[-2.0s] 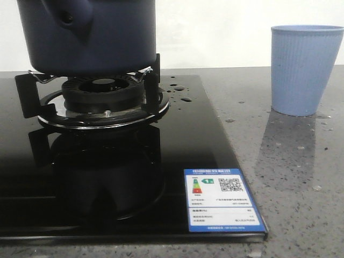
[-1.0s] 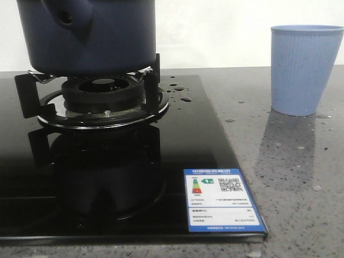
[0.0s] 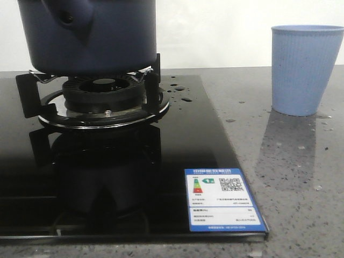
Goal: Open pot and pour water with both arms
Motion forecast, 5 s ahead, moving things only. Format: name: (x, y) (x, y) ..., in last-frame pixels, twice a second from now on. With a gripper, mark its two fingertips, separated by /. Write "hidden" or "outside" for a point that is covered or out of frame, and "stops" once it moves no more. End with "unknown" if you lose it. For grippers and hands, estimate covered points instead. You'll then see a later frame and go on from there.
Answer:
black right gripper: outside outside outside (305, 38)/(318, 39) (282, 58)/(295, 52) outside outside outside outside outside outside

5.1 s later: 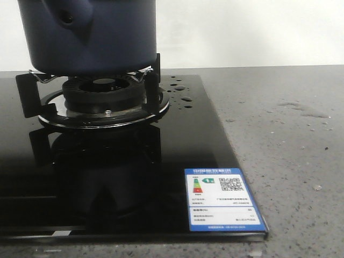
light blue ribbed cup: hidden hidden hidden (307, 49) (307, 55) (308, 65) (309, 72) stops

